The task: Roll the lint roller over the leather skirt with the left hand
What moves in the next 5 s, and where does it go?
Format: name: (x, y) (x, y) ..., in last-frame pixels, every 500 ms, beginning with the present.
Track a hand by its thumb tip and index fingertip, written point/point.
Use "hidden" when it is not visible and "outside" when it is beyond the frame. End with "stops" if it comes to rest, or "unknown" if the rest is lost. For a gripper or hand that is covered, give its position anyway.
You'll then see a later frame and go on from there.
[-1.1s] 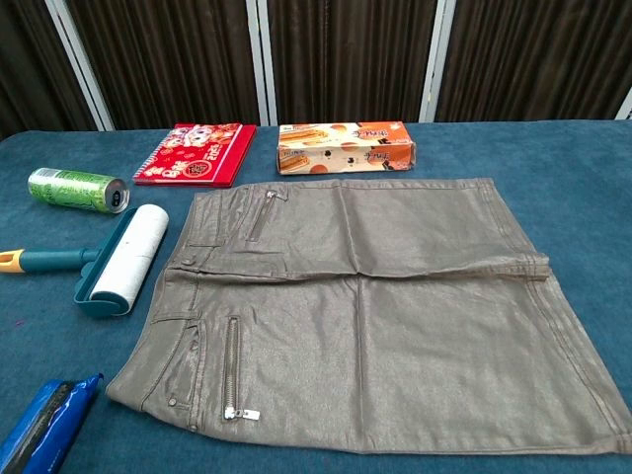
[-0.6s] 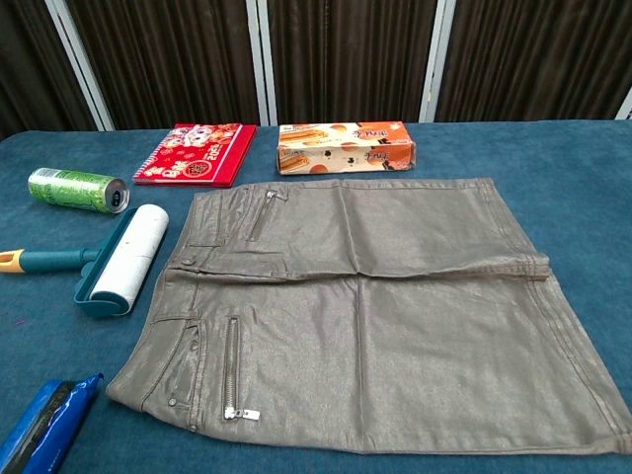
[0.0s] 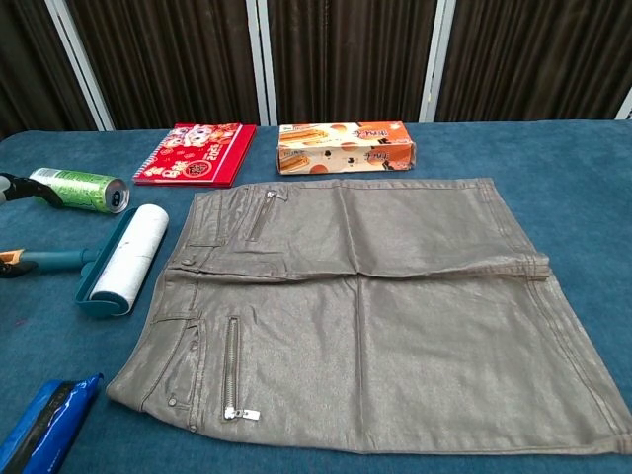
teal lint roller with white roll: (105, 261) (105, 261) (116, 259) (120, 239) (180, 196) (298, 197) (325, 222) (247, 219) (219, 212) (288, 223) (333, 234)
five-fingered robot hand: (36, 265)/(62, 205) (47, 277)/(73, 223) (72, 275)/(100, 230) (78, 253)/(93, 224) (134, 198)/(151, 173) (253, 186)/(273, 166) (283, 209)/(303, 191) (207, 206)/(228, 190) (181, 201)/(201, 186) (247, 211)/(268, 194) (291, 222)/(311, 204)

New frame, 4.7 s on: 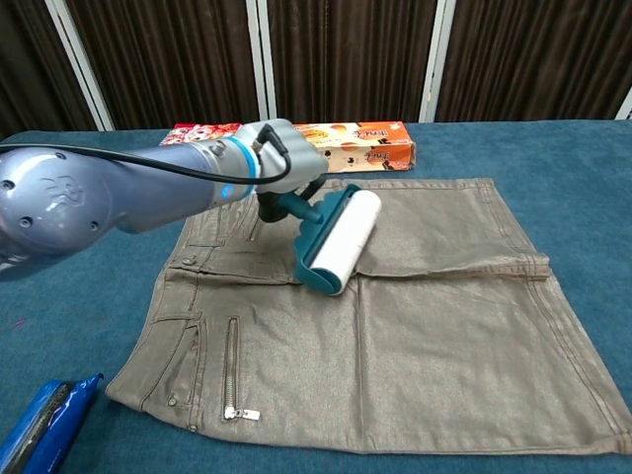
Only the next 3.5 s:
teal lint roller with white roll: (324, 229) (340, 237) (247, 217) (202, 214) (148, 229) (104, 245) (104, 260) (104, 260)
five-fingered robot hand: (281, 215)/(303, 198) (297, 226)/(317, 208) (207, 206)/(228, 190) (161, 207)/(183, 190) (107, 229)/(128, 210) (59, 251)/(88, 219) (39, 270)/(106, 185) outside

